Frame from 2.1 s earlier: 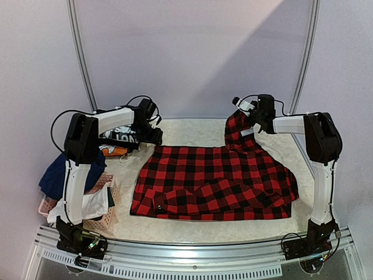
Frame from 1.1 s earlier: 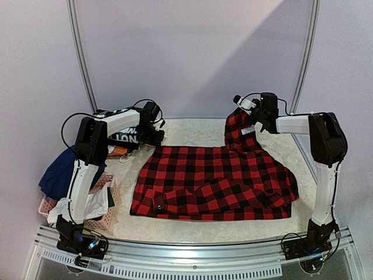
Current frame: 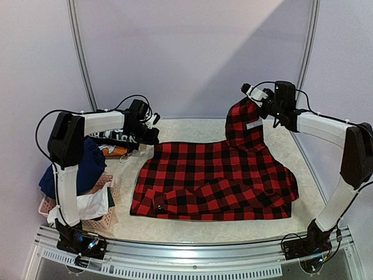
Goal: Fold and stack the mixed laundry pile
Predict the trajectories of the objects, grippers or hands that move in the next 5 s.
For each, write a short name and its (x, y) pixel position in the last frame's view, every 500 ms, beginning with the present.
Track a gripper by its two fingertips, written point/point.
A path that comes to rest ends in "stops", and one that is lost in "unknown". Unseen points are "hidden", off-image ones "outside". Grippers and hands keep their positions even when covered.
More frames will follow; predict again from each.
red and black plaid shirt: (218, 173) (218, 173) (221, 180) (220, 184) (218, 188) (216, 190) stops
robot's left gripper: (158, 143)/(158, 143) (154, 143)/(154, 143) (153, 155)/(153, 155) (152, 162)/(152, 162) (149, 167)/(154, 168) (141, 163)/(151, 165) (150, 168)/(159, 171) (158, 174)/(168, 178) (158, 180)/(167, 185) (157, 177)/(168, 183) (154, 175)/(167, 183)
robot's right gripper: (252, 98)/(253, 97) (259, 101)/(259, 100) (269, 116)/(269, 115) (271, 130)/(272, 130) (269, 141)/(271, 140) (262, 146)/(265, 144) (251, 147)/(265, 140) (252, 153)/(266, 158) (248, 156)/(250, 156) (232, 153)/(232, 153) (205, 164)/(205, 164)

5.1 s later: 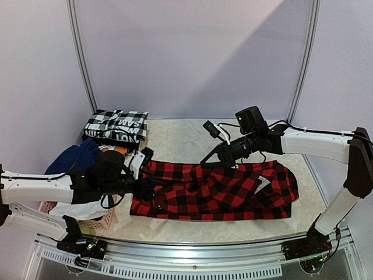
robot's left gripper: (154, 177)/(167, 187) (171, 177)/(178, 193) (188, 182)/(190, 189) (195, 187)/(195, 187) (199, 184)/(199, 184) (188, 165)/(188, 165) (172, 164)/(172, 165) (165, 166)/(167, 167) (151, 165)/(156, 166) (156, 172)/(163, 173) (158, 177)/(165, 179)
robot's right gripper: (202, 164)/(202, 164) (196, 173)/(196, 173) (197, 174)/(197, 174) (200, 174)/(202, 171) (222, 147)/(233, 144) (240, 147)/(254, 146) (244, 150)/(258, 150) (245, 157)/(259, 156) (242, 163)/(256, 163) (238, 169)/(252, 169) (237, 172)/(251, 171)

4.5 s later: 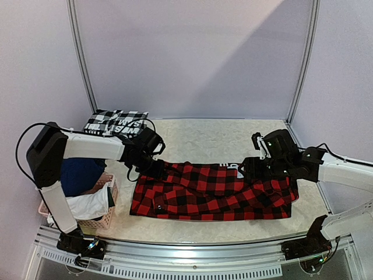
robot's left gripper: (156, 173)/(163, 174) (159, 177)/(165, 179) (166, 177)/(166, 177) (166, 166)/(167, 166) (159, 174)/(159, 174) (146, 175)/(158, 178) (172, 166)/(180, 170) (173, 173)/(180, 177) (165, 166)/(172, 169) (165, 170)/(171, 173) (161, 176)/(168, 178)
robot's right gripper: (238, 169)/(252, 169) (237, 172)/(251, 171) (237, 172)/(251, 171) (237, 170)/(252, 169) (237, 171)/(252, 170) (239, 177)/(254, 176) (253, 174)/(264, 175) (261, 175)/(270, 176) (254, 173)/(268, 174) (243, 199)/(256, 199) (243, 189)/(257, 190)

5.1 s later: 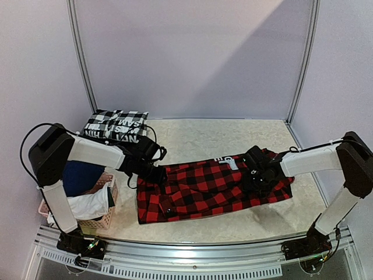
robot's left gripper: (160, 178)/(167, 180) (162, 189)/(168, 190) (172, 201)/(178, 201) (196, 212)/(202, 212) (202, 212)/(209, 213) (197, 190)/(208, 193) (159, 165)/(183, 177) (138, 160)/(162, 170) (150, 193)/(167, 203) (162, 215)/(177, 223) (173, 225)/(186, 231)
robot's right gripper: (244, 185)/(257, 186) (239, 166)/(252, 166) (222, 151)/(233, 152) (211, 146)/(221, 146) (208, 144)/(218, 144) (206, 135)/(217, 135) (213, 114)/(233, 114) (236, 121)/(252, 129) (239, 169)/(257, 174) (245, 211)/(262, 214) (249, 226)/(259, 229)

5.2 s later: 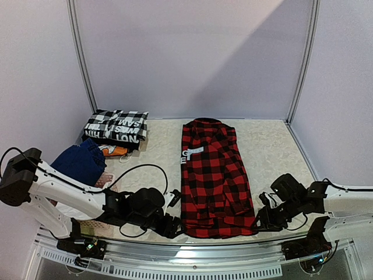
red and black plaid shirt: (216, 182) (216, 182) (215, 181) (214, 181) (213, 177) (213, 169) (212, 161) (212, 155) stops
robot's left gripper: (175, 225)/(187, 230) (178, 228)/(188, 232) (185, 230)/(185, 230) (185, 228)/(185, 228) (182, 219)/(182, 219) (183, 205)/(183, 206) (182, 177)/(183, 177) (179, 154)/(180, 154) (180, 146)/(180, 146) (182, 145)/(182, 145) (177, 142)/(187, 141)
robot's right gripper: (251, 229)/(259, 230) (253, 231)/(258, 232) (254, 231)/(255, 231) (254, 226)/(255, 226) (251, 211)/(252, 211) (251, 196)/(251, 196) (243, 170)/(244, 170) (242, 144)/(243, 144) (239, 137)/(240, 137) (239, 139)/(239, 139) (235, 143)/(236, 143)

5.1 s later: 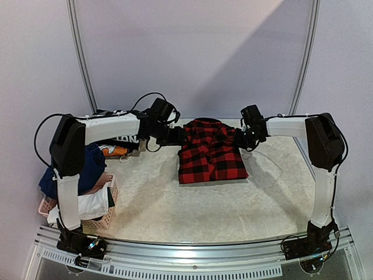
robot's left gripper: (175, 142)/(188, 142) (190, 152)/(199, 154) (199, 174)/(207, 176) (200, 180)/(207, 182) (200, 181)/(206, 182) (199, 181)/(205, 183) (198, 182)/(203, 183) (206, 174)/(212, 175) (220, 173)/(225, 174) (216, 180)/(221, 182) (208, 184)/(213, 186)
robot's right gripper: (235, 144)/(236, 144) (238, 146)/(238, 146) (239, 152)/(239, 152) (232, 144)/(244, 148) (220, 149)/(226, 151) (217, 174)/(219, 175) (221, 177)/(222, 178) (223, 171)/(225, 172) (231, 172)/(233, 173) (230, 180)/(231, 181) (239, 179)/(243, 180)

